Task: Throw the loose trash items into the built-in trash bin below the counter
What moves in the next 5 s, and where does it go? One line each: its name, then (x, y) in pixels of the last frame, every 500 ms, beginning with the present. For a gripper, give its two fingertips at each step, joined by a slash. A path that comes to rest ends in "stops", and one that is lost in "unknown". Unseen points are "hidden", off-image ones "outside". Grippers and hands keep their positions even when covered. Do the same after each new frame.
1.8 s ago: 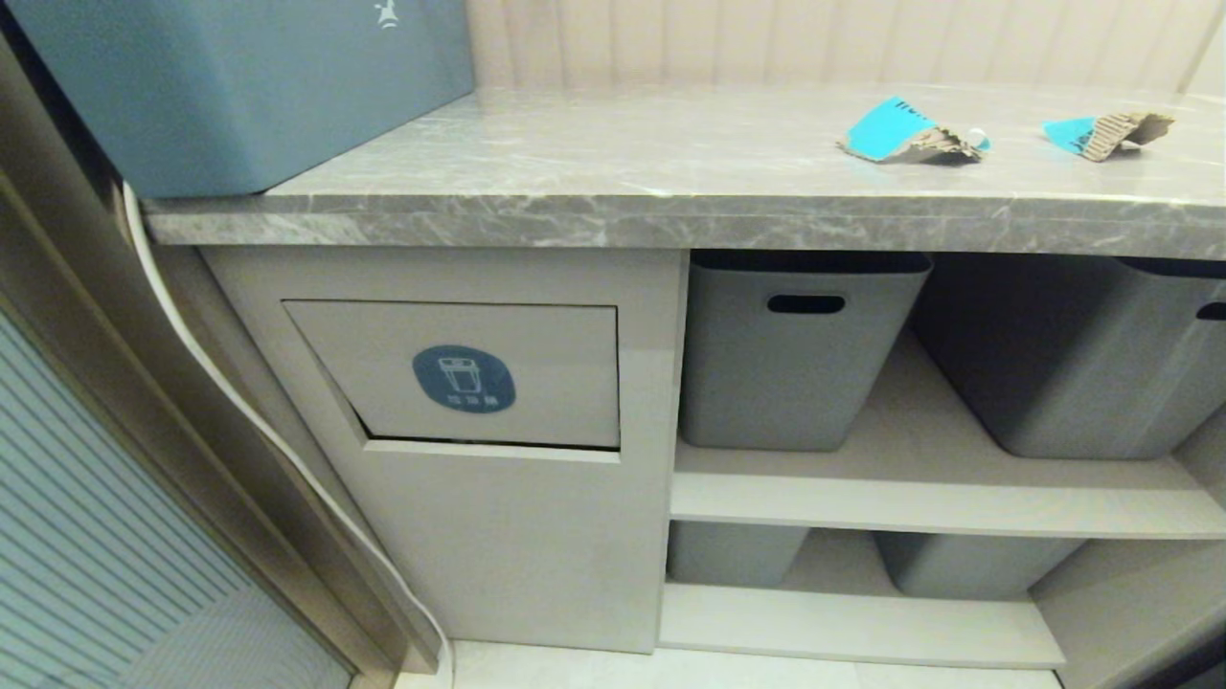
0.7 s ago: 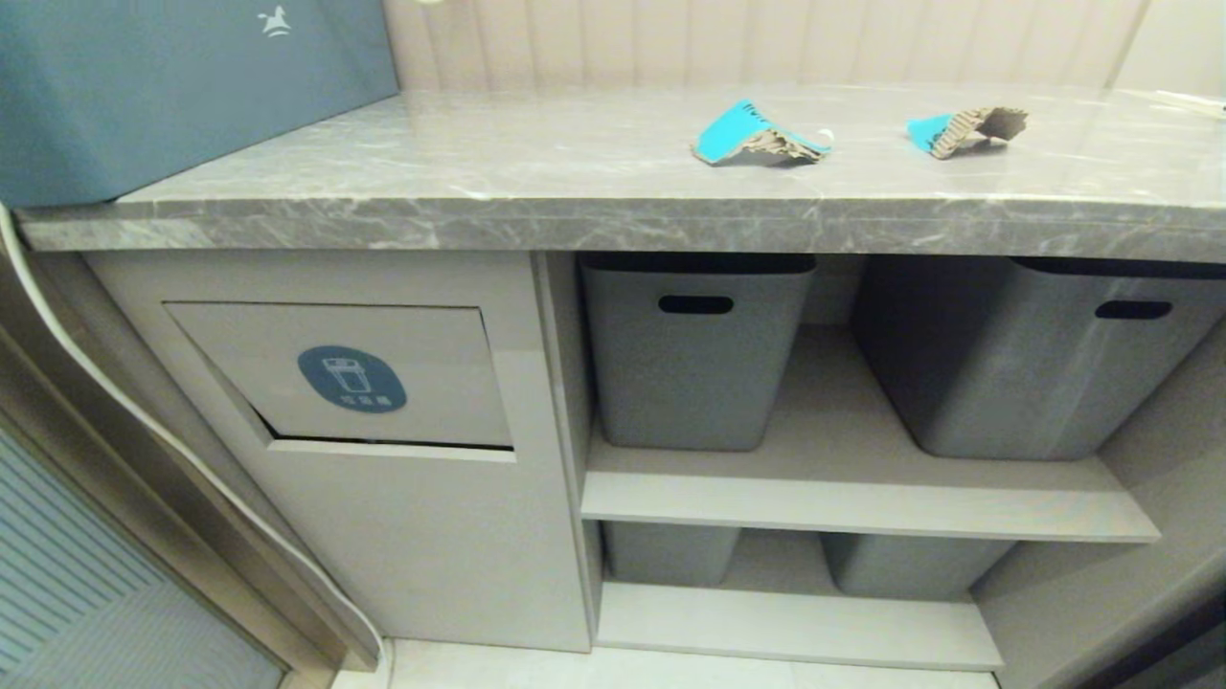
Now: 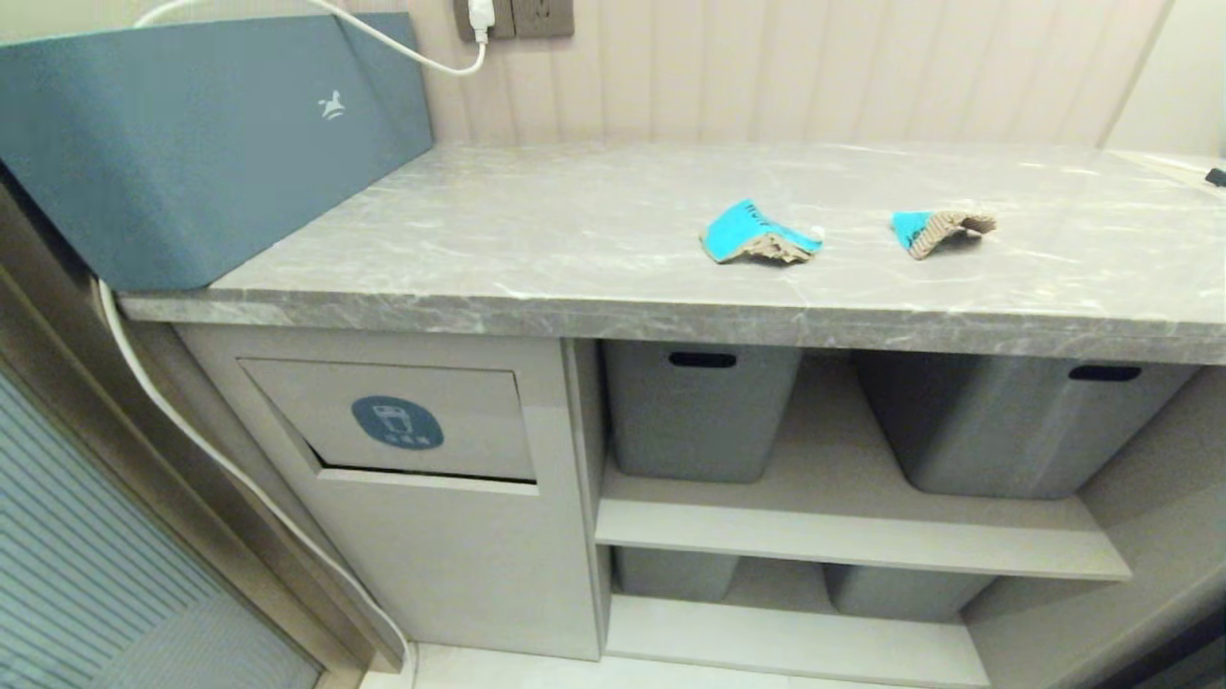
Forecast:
larger blue cardboard scrap: (759, 234) (746, 310) (736, 371) (734, 382) (734, 385) (734, 385) (734, 385) (734, 385) (735, 384) (736, 382) (734, 373)
smaller blue cardboard scrap: (941, 232) (906, 305) (879, 366) (874, 377) stops
trash bin flap with blue logo: (396, 419) (417, 462) (433, 500) stops
robot's left gripper: outside outside outside outside (256, 426)/(285, 466) (546, 305)/(611, 347) (640, 290)/(709, 340) (704, 302)/(775, 353) (712, 331)/(781, 382) (716, 328)/(785, 377) (716, 338)/(781, 385)

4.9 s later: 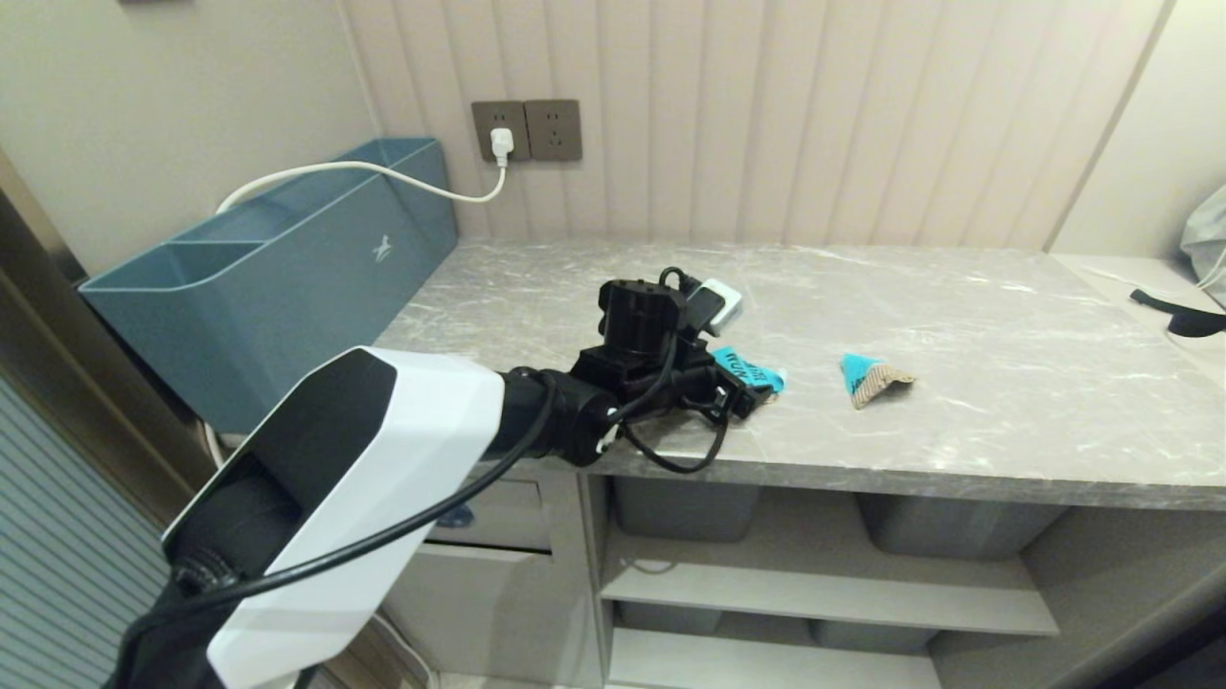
larger blue cardboard scrap: (738, 381) (725, 350) (713, 318) (683, 291) (423, 321) (287, 409) (169, 505) (111, 572) (121, 600) (204, 542) (297, 472)
smaller blue cardboard scrap: (874, 379) (874, 379) (874, 379) (874, 379) (874, 379) (874, 379) (874, 379) (875, 374) (899, 321) (926, 263) (953, 203)
trash bin flap with blue logo: (437, 507) (437, 507) (437, 507) (437, 507) (437, 507) (437, 507) (437, 507) (435, 504) (421, 472) (406, 438) (389, 405)
robot's left gripper: (715, 336)/(783, 386) (730, 348)/(765, 374) (728, 336)/(760, 356) (697, 267)/(736, 283) (424, 296)/(464, 299) (219, 418)/(257, 397) (171, 488)/(189, 442) (101, 571)/(120, 518) (117, 613)/(127, 557) (185, 549)/(191, 499) (304, 473)/(313, 431)

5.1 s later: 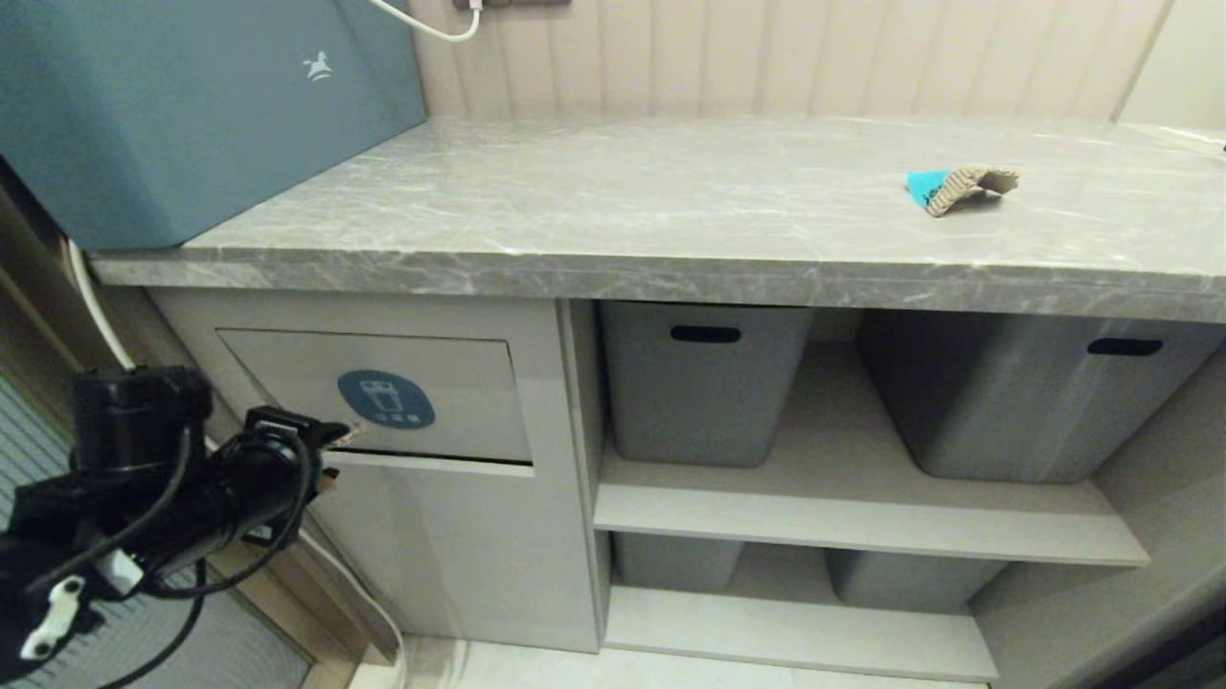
smaller blue cardboard scrap: (960, 188) (960, 188) (960, 188) (960, 188) (960, 188) (960, 188) (960, 188) (960, 188) (956, 194) (932, 246) (908, 297)
trash bin flap with blue logo: (385, 396) (387, 382) (389, 368) (391, 357) (393, 352) (391, 361) (387, 384) (385, 399) (387, 402) (401, 431) (414, 459)
robot's left gripper: (328, 461)/(338, 421) (390, 421)/(398, 387) (407, 411)/(412, 379) (428, 409)/(435, 362) (435, 417)/(444, 354) (426, 429)/(438, 358) (384, 459)/(400, 392) (327, 428)/(328, 424) (320, 418)/(322, 416) (365, 394)/(368, 394) (465, 302)/(468, 303)

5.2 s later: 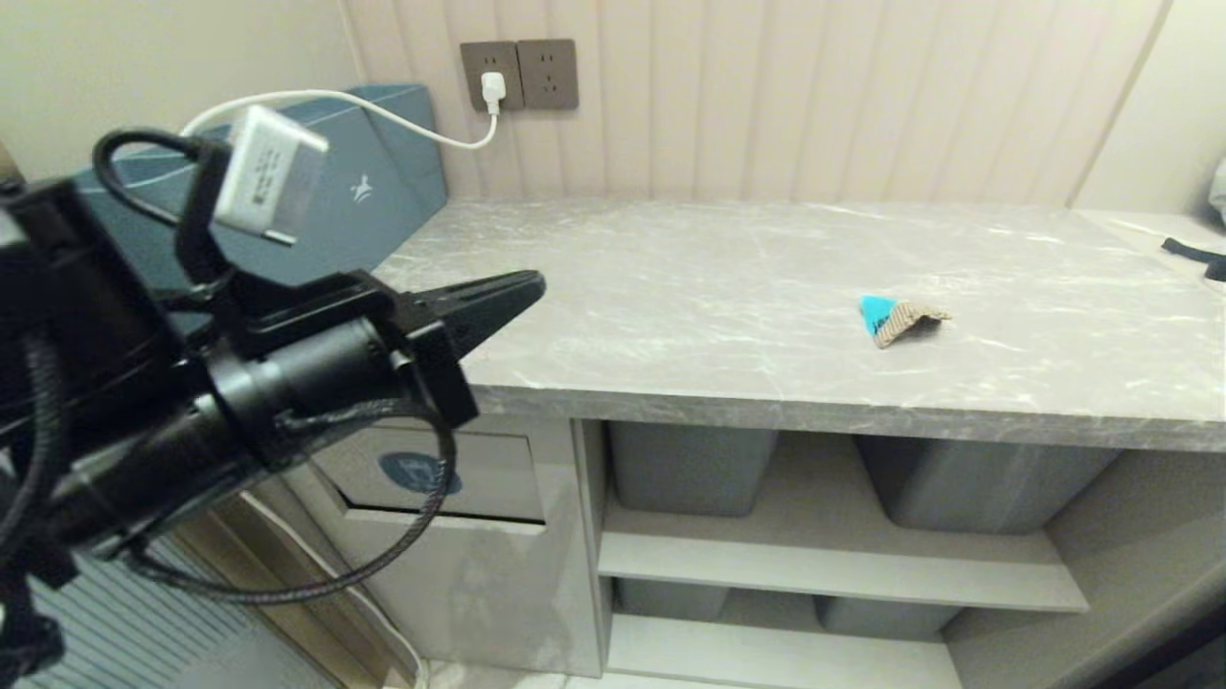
smaller blue cardboard scrap: (898, 318) (877, 373) (866, 398) stops
trash bin flap with blue logo: (420, 471) (435, 504) (442, 521) stops
robot's left gripper: (540, 267)/(543, 268) (736, 243)/(740, 245) (879, 307)/(883, 309) (882, 339)/(886, 340) (704, 209)/(707, 209) (496, 184)/(498, 182) (386, 191)/(388, 187) (386, 180)/(388, 176) stops
robot's right gripper: outside outside outside outside outside (1186, 415)/(1203, 423) (998, 295)/(1004, 393) (922, 336)/(942, 436) (884, 350)/(909, 440) (869, 348)/(892, 436) (859, 334)/(881, 418)

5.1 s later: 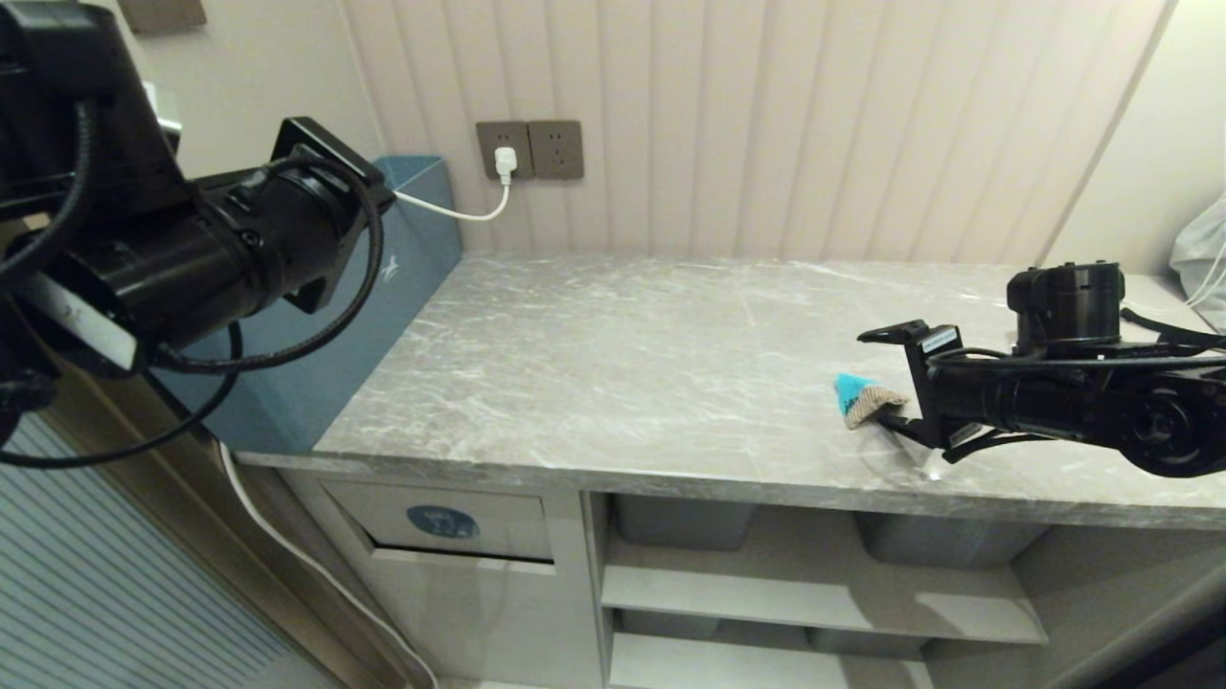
smaller blue cardboard scrap: (866, 398) (866, 398) (863, 394) (854, 377) (807, 320) (779, 281) (765, 261) (760, 267) (753, 276) stops
robot's left gripper: (386, 181)/(387, 177) (395, 191)/(397, 187) (402, 198)/(404, 195) (461, 191)/(463, 187) (580, 293)/(599, 217) (655, 331)/(695, 214) (691, 321)/(744, 185) (708, 327)/(769, 195) (716, 317)/(765, 227) (750, 259)/(753, 255) (753, 259)/(755, 254)
robot's right gripper: (856, 336)/(878, 419) (856, 334)/(876, 415) (860, 367)/(868, 394) (861, 359)/(861, 362) (809, 284)/(810, 288) (791, 247)/(791, 252) (766, 219)/(766, 224) (762, 220)/(762, 226) (753, 229)/(753, 235) (744, 240)/(744, 246) (744, 248)/(745, 254)

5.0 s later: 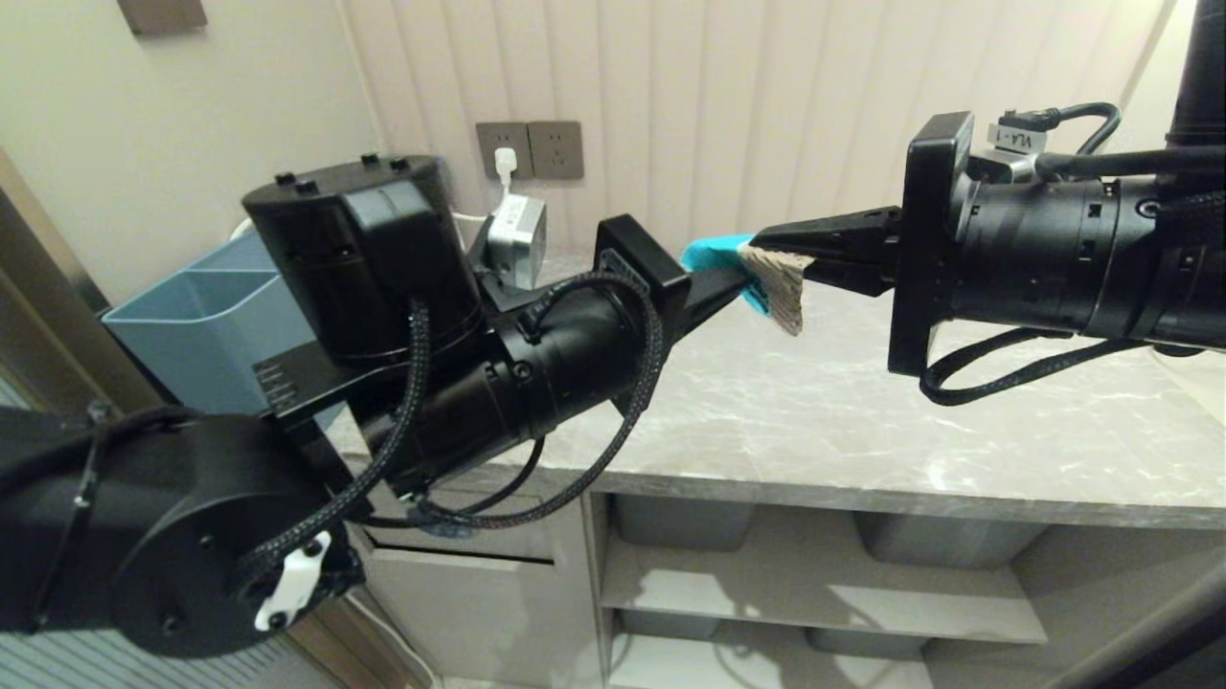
smaller blue cardboard scrap: (753, 278) (740, 274) (693, 295) (590, 302) (450, 317) (300, 379) (222, 462) (194, 525) (203, 552) (204, 576) (200, 598)
trash bin flap with blue logo: (442, 521) (442, 521) (442, 521) (442, 521) (442, 521) (442, 521) (442, 521) (442, 520) (442, 519) (433, 498) (418, 464)
robot's left gripper: (753, 259)/(755, 254) (727, 265)/(729, 261) (692, 306)/(694, 302) (558, 286)/(560, 283) (428, 297)/(430, 295) (251, 392)/(254, 391) (159, 475)/(163, 475) (134, 538)/(138, 537) (142, 561)/(146, 561) (155, 622)/(159, 622) (152, 612)/(155, 609)
robot's right gripper: (744, 248)/(745, 254) (740, 227)/(749, 294) (802, 172)/(807, 298) (970, 391)/(972, 395) (1198, 590)/(1203, 590) outside outside outside outside stops

